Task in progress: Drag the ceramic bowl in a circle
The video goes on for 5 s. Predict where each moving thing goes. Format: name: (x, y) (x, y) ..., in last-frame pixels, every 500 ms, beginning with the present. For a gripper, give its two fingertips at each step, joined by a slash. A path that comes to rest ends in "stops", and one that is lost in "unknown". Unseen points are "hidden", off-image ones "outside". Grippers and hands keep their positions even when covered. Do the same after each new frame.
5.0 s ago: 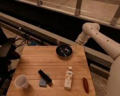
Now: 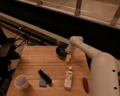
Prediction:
black ceramic bowl: (64, 52) (63, 51) (62, 51) (62, 51) (61, 50) (62, 49) (70, 49) (73, 51) (65, 53) (58, 50) (62, 49)
robot's right gripper: (66, 62)/(65, 53) (66, 60)/(65, 55) (63, 57)/(63, 56) (62, 57)/(62, 55) (61, 56)/(61, 55) (63, 55)/(63, 54) (70, 54)/(70, 53) (74, 57)/(74, 56) (65, 58)/(65, 57) (58, 56)/(58, 55) (63, 54)/(63, 53)

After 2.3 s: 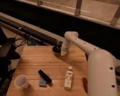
black ceramic bowl: (60, 50) (67, 49) (73, 50) (68, 53) (61, 51) (60, 49) (67, 50) (75, 52) (70, 54) (58, 55) (54, 52)
robot's right gripper: (61, 55)/(61, 54) (67, 54)/(67, 53) (74, 56)/(74, 55) (70, 58)/(70, 57) (60, 57)/(59, 56) (60, 55)/(59, 54) (70, 55)/(70, 54) (77, 57)/(77, 56) (72, 58)/(72, 57) (61, 59)/(60, 58) (54, 56)/(54, 55)

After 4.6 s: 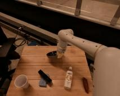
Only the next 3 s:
black ceramic bowl: (55, 55) (54, 52) (61, 50) (65, 49) (63, 49) (60, 49) (57, 49)
robot's right gripper: (58, 58)/(57, 57) (55, 55)/(54, 54) (63, 55)/(62, 53) (68, 54)/(68, 54) (64, 54)/(63, 53) (61, 53)/(60, 53) (59, 53)/(59, 53)

